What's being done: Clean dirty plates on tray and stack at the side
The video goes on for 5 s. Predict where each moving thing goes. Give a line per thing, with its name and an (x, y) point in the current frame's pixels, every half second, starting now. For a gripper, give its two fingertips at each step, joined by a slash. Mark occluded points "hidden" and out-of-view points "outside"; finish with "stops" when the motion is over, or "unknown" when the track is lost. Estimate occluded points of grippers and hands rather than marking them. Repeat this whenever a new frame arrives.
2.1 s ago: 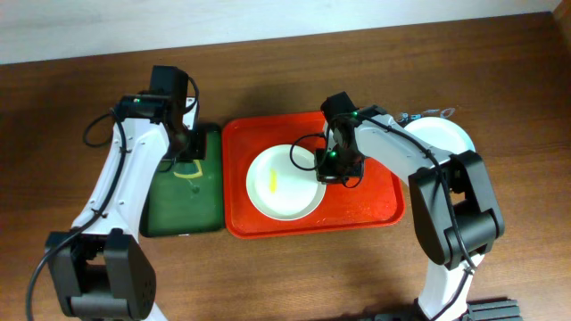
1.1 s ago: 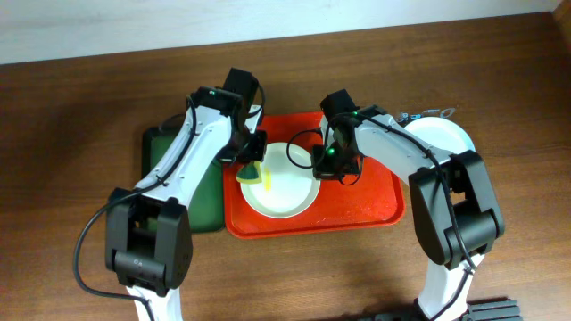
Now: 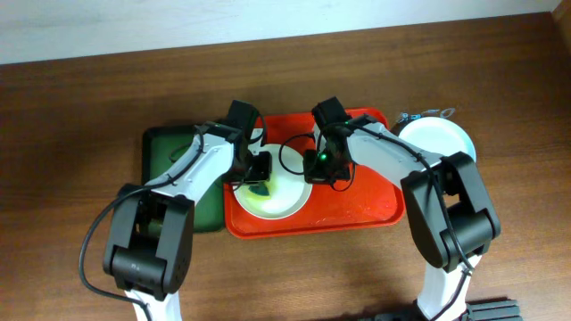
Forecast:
white plate: (272, 182) (272, 182) (272, 182) (272, 182) (272, 182) (272, 182) (272, 182) (285, 168) (282, 154) (281, 151) (264, 155)
green and yellow sponge: (258, 185) (250, 169) (259, 174) (251, 184) (205, 182) (189, 191) stops
robot's left gripper: (265, 181)/(265, 181) (254, 166)/(254, 166) (274, 181)/(274, 181) (261, 179)/(261, 179) (194, 161)/(194, 161) (173, 182)/(202, 176) (112, 134)/(158, 116) stops
robot's right gripper: (309, 182)/(309, 182) (308, 183)/(309, 183) (308, 183)/(309, 183) (308, 183)/(309, 183) (308, 183)/(309, 183) (300, 183)/(313, 184) (308, 184)/(309, 184) (322, 171)/(323, 171) (320, 155)/(320, 155) (320, 155)/(320, 155) (305, 159)/(306, 159)

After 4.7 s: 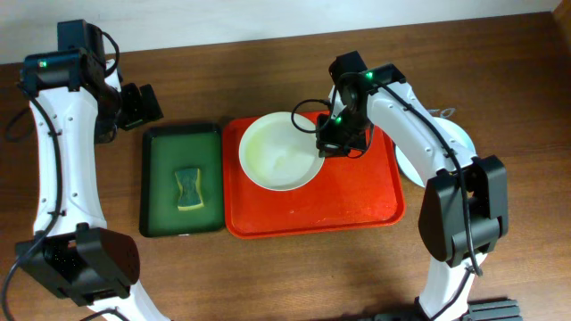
white plate: (281, 151) (247, 157) (203, 156) (197, 148) (182, 138) (167, 122) (173, 115) (217, 116) (335, 123) (449, 149) (434, 151)
robot's left gripper: (113, 135)/(158, 117) (113, 135)/(158, 117) (113, 135)/(158, 117) (112, 133)/(157, 114) (31, 171)/(65, 133) stops
robot's right gripper: (320, 155)/(320, 155) (285, 158)/(285, 158) (237, 146)/(238, 146) (239, 141)/(239, 141) (229, 132)/(230, 132) (196, 106)/(197, 106) (199, 105)/(199, 105) (228, 121)/(228, 121) (413, 133)/(413, 133) (481, 171)/(482, 172) (436, 171)/(460, 181)

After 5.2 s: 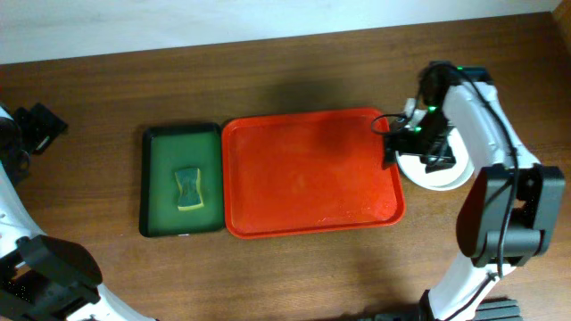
robot's left gripper: (32, 171)/(66, 133) (32, 171)/(66, 133) (32, 171)/(66, 133) (32, 171)/(66, 133) (32, 171)/(66, 133) (32, 171)/(66, 133) (28, 166)/(63, 127) (79, 145)/(142, 123) (46, 164)/(112, 158) (98, 205)/(152, 205) (135, 218)/(178, 208)
robot's right gripper: (381, 168)/(421, 171) (353, 165)/(392, 161) (396, 163)/(453, 142) (433, 188)/(506, 168) (382, 191)/(428, 180) stops

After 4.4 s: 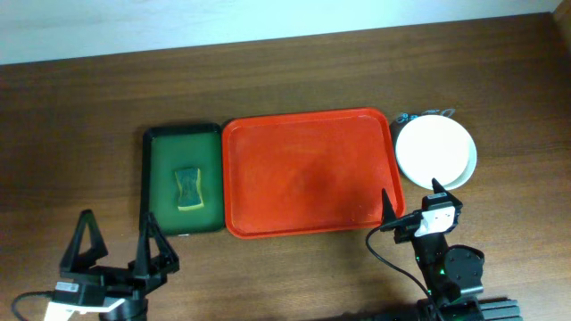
robot's left gripper: (89, 208)/(145, 209) (133, 213)/(175, 204) (132, 216)/(180, 210) stops

